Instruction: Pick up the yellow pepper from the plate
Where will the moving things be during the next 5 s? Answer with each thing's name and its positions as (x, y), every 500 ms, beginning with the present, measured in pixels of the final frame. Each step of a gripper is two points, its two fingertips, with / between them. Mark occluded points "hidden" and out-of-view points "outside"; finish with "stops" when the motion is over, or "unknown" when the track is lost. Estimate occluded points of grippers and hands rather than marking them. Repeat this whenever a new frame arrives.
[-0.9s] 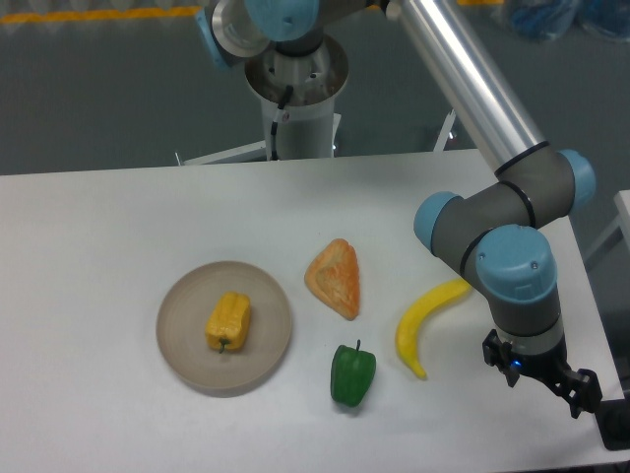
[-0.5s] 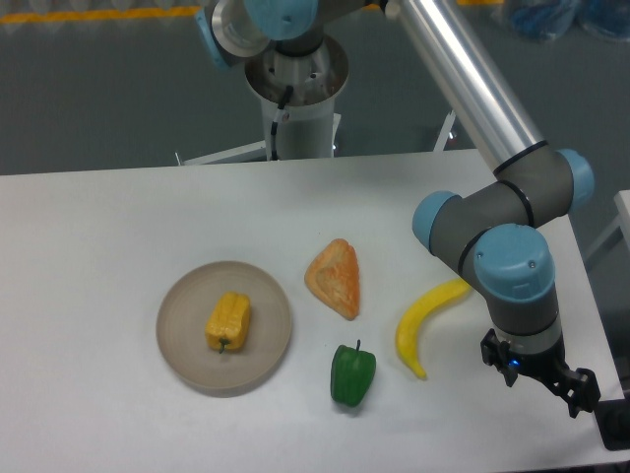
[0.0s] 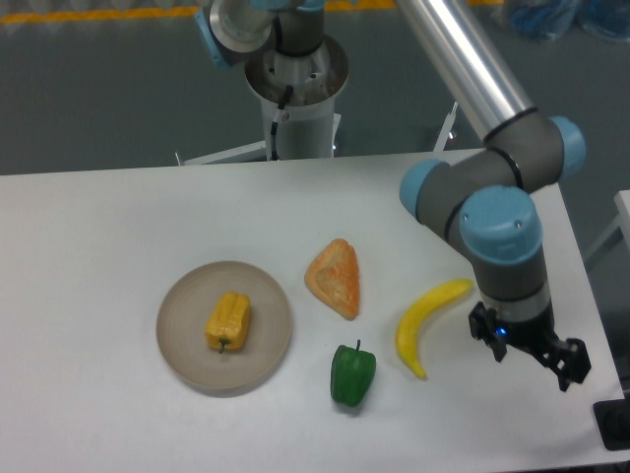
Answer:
yellow pepper: (228, 321) (228, 321) (228, 321) (228, 321) (228, 321) (228, 321) (228, 322) (227, 322) (282, 319) (347, 312) (429, 299)
gripper: (569, 388)/(507, 360) (523, 328)/(462, 305) (407, 288)/(347, 275) (298, 306)/(240, 295) (261, 319)/(207, 305) (252, 324)/(202, 310) (255, 321)/(205, 308) (243, 322)/(218, 315) (245, 332)/(220, 326) (367, 308)/(340, 301) (458, 293)/(430, 286)

